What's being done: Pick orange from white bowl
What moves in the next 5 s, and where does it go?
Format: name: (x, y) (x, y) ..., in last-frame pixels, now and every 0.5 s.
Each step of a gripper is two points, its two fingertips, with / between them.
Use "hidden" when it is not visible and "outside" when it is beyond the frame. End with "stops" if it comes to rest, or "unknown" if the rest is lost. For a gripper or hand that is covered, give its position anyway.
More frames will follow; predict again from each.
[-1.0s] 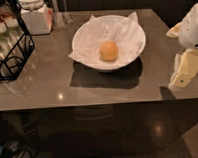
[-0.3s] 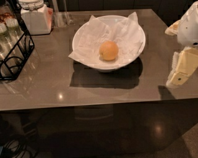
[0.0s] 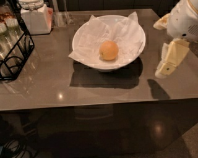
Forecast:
robot gripper: (159, 75)/(155, 26) (143, 58)/(138, 18) (127, 45)/(121, 11) (125, 43)/(121, 12) (118, 41)/(115, 19) (112, 43)/(109, 25) (112, 48)/(107, 27) (111, 52)/(107, 32) (109, 56)/(106, 37) (107, 58)/(104, 42) (106, 60)/(103, 46)

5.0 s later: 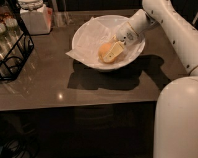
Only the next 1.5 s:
orange: (108, 53) (107, 53) (110, 48) (115, 37)
robot gripper: (106, 60)/(103, 46) (105, 61)/(104, 47) (107, 56)/(106, 43) (112, 47)/(111, 32)

